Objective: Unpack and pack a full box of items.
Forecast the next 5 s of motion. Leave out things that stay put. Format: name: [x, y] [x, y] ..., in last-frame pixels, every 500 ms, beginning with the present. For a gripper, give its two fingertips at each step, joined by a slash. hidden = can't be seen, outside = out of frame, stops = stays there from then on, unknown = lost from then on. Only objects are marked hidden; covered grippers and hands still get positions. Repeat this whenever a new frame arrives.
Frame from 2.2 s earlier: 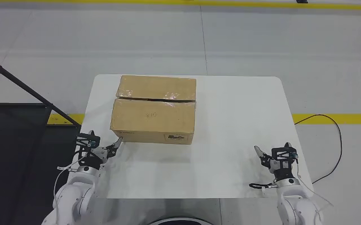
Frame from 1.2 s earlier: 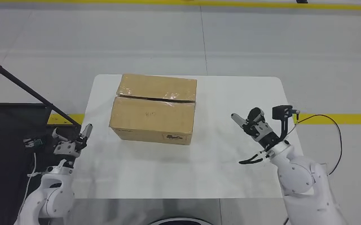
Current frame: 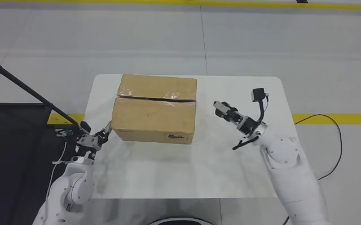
robot's left gripper: [81, 123]/[114, 122] [69, 125]/[102, 121] [80, 126]/[101, 115] [82, 126]/[98, 114] [82, 126]/[98, 114] [86, 121]/[97, 113] [98, 133]/[113, 142] [101, 141]/[120, 154] stops
robot's right gripper: [214, 103]/[218, 106] [218, 94]/[215, 102] [216, 95]/[207, 105] [204, 93]/[197, 105] [210, 92]/[194, 103] [212, 131]/[188, 134] [179, 168]/[177, 164] [191, 116]/[179, 128] [188, 105]/[181, 121] [192, 90]/[188, 107] [191, 73]/[189, 89]

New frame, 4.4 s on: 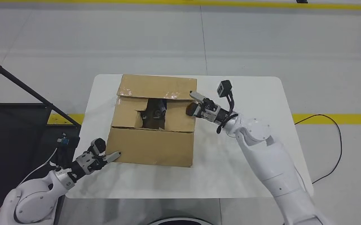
robot's left gripper: [101, 141]/[120, 154] [101, 141]/[120, 154] [101, 141]/[120, 154] [101, 141]/[120, 154] [102, 141]/[122, 156] [102, 143]/[122, 158] [95, 135]/[115, 148] [75, 130]/[94, 135] [74, 125]/[91, 127] [74, 126]/[89, 128] [85, 125]/[102, 131]
robot's right gripper: [191, 91]/[187, 109] [192, 76]/[189, 93] [184, 59]/[190, 73] [183, 59]/[190, 73] [183, 45]/[190, 60] [181, 50]/[191, 66] [167, 47]/[170, 64] [156, 54]/[157, 73] [146, 72]/[153, 93] [141, 83]/[149, 106] [136, 74]/[142, 96]

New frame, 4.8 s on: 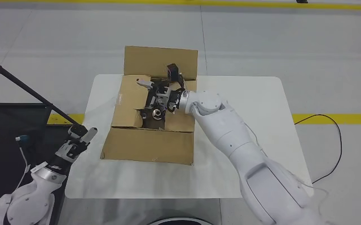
robot's left gripper: [80, 127]/[95, 130] [95, 123]/[117, 134] [93, 116]/[123, 128] [84, 112]/[116, 118] [62, 114]/[95, 114] [57, 123]/[89, 120] [62, 123]/[93, 121] [59, 109]/[87, 107] [85, 92]/[106, 95] [140, 99]/[158, 101] [145, 103]/[163, 101]
robot's right gripper: [138, 79]/[144, 101] [129, 68]/[136, 90] [118, 63]/[125, 85] [111, 65]/[118, 87] [115, 63]/[121, 83] [117, 76]/[125, 85] [125, 74]/[132, 84] [125, 78]/[132, 82] [153, 92]/[158, 88] [178, 105]/[180, 97] [178, 105]/[179, 97]

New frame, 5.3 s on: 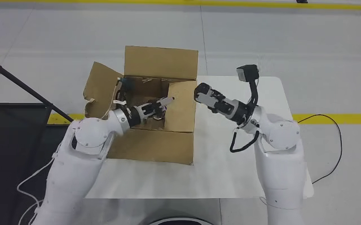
robot's left gripper: [158, 106]/[173, 98] [161, 111]/[178, 101] [165, 113]/[181, 106] [167, 107]/[179, 98] [180, 96]/[193, 86] [205, 98]/[223, 87] [208, 107]/[230, 99] [202, 92]/[222, 82] [150, 76]/[163, 63] [87, 97]/[87, 79] [82, 103]/[82, 86]
robot's right gripper: [197, 97]/[195, 89] [217, 100]/[212, 91] [219, 100]/[211, 91] [220, 99]/[210, 89] [226, 98]/[216, 87] [247, 104]/[236, 91] [250, 107]/[239, 94] [246, 105]/[236, 93] [190, 102]/[200, 89] [152, 103]/[175, 93] [149, 102]/[172, 92]

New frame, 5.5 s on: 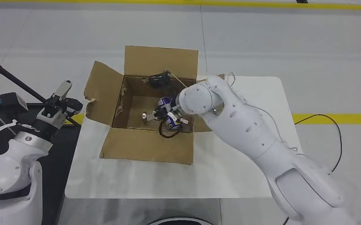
cardboard box: [155, 109] [155, 109] [155, 109] [155, 108] [154, 102] stops
blue spray can with red cap: [170, 115] [170, 115] [170, 115] [168, 112] [157, 97] [155, 80] [177, 79] [206, 82] [218, 77] [230, 72] [235, 70]
robot's left gripper: [75, 102]/[67, 81] [75, 102]/[67, 81] [75, 102]/[67, 81] [75, 102]/[67, 81] [75, 102]/[67, 81] [75, 102]/[67, 81] [77, 103]/[66, 85] [69, 108]/[55, 90] [77, 113]/[54, 90] [88, 154]/[74, 131] [115, 159]/[111, 138]
robot's right gripper: [145, 118]/[173, 106] [148, 119]/[176, 106] [155, 122]/[183, 109] [165, 121]/[178, 114] [152, 105]/[166, 99] [144, 87]/[158, 81] [181, 83]/[198, 77] [196, 90]/[214, 83] [200, 91]/[217, 84] [220, 80]/[238, 75] [226, 75]/[245, 69]

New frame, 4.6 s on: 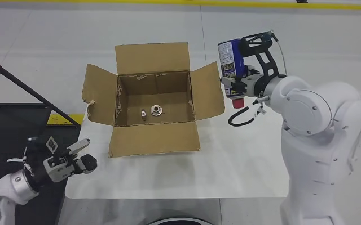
blue spray can with red cap: [233, 71] [236, 69] [236, 68] [238, 72] [239, 73] [239, 73] [240, 73] [248, 85] [246, 99] [244, 113] [243, 124]
robot's left gripper: [94, 161]/[86, 139] [117, 156]/[112, 136] [124, 156]/[120, 139] [137, 150]/[136, 142] [138, 146]/[138, 145] [138, 149]/[138, 148] [135, 153]/[134, 152] [134, 160]/[129, 151] [117, 167]/[103, 155] [108, 165]/[86, 152] [114, 174]/[96, 163]
robot's right gripper: [222, 78]/[241, 73] [226, 75]/[246, 69] [225, 76]/[245, 70] [227, 79]/[247, 73] [228, 80]/[247, 74] [228, 80]/[248, 74] [230, 80]/[249, 74] [239, 89]/[257, 84] [241, 114]/[257, 111] [237, 126]/[252, 124] [234, 127]/[248, 126]

